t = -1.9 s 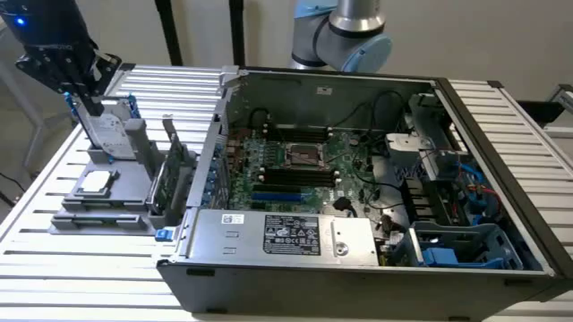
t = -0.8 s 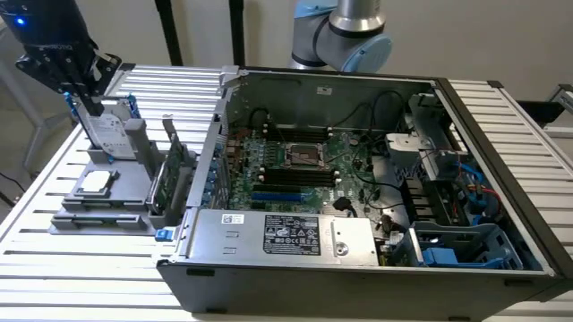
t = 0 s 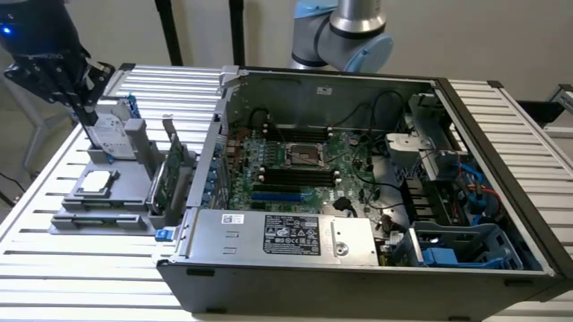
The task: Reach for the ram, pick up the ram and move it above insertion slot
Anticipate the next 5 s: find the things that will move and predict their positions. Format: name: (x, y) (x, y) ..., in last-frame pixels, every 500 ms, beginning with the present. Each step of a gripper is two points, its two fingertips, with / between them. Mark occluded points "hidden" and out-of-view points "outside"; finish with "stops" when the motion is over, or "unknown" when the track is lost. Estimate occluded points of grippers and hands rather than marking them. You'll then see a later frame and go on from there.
gripper: (95, 121)/(94, 121) (88, 132)/(88, 132) (81, 145)/(81, 145) (75, 157)/(74, 157) (74, 159)/(73, 159) (74, 159)/(73, 159) (73, 159)/(73, 159) (73, 159)/(72, 159) (72, 159)/(72, 159) (70, 157)/(70, 157) (67, 153)/(66, 153)

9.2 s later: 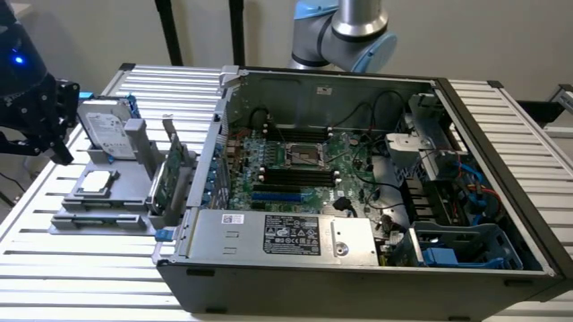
gripper: (68, 162)/(67, 162) (68, 163)/(67, 163) (68, 163)/(67, 164) (68, 164)/(67, 164) (68, 164)/(68, 164) (70, 161)/(66, 168) (73, 155)/(62, 174) (72, 158)/(59, 180) (70, 162)/(58, 184) (72, 166)/(60, 188) (74, 171)/(62, 192)

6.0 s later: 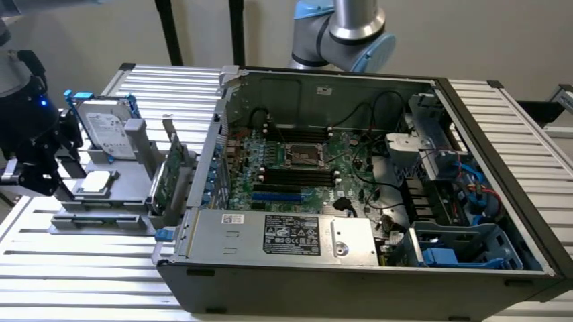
gripper: (79, 179)/(68, 200) (82, 183)/(71, 204) (84, 186)/(74, 208) (87, 190)/(77, 211) (90, 194)/(81, 215) (93, 197)/(84, 218) (96, 201)/(87, 222) (98, 204)/(90, 225) (100, 207)/(92, 228) (102, 210)/(94, 231) (104, 213)/(96, 233)

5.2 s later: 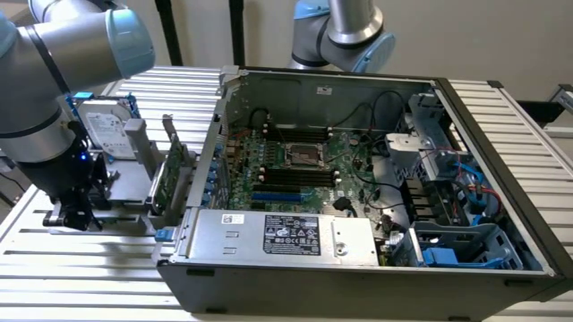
green RAM stick: (98, 222) (98, 222) (98, 222) (98, 222) (98, 222) (98, 221) (97, 220) (92, 214) (86, 208) (81, 202) (75, 196)
gripper: (104, 213)/(96, 233) (103, 217)/(98, 230) (103, 219)/(100, 228) (102, 222)/(101, 225) (102, 222)/(101, 224) (102, 223)/(101, 224) (102, 222)/(101, 224) (100, 220)/(100, 222) (97, 215)/(97, 217) (92, 208)/(91, 209) (87, 199)/(86, 201)

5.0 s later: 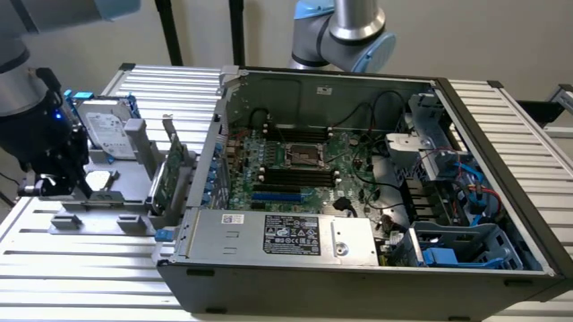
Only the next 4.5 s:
green RAM stick: (75, 196) (80, 186) (84, 176) (89, 166) (93, 156) (102, 145) (116, 138) (134, 134) (153, 133) (172, 132)
gripper: (87, 199)/(86, 201) (84, 190)/(83, 192) (90, 180)/(89, 182) (97, 169)/(96, 171) (106, 158)/(105, 160) (118, 146)/(117, 148) (132, 136)/(131, 137) (151, 133)/(150, 135) (171, 132)/(170, 134) (190, 130)/(190, 132)

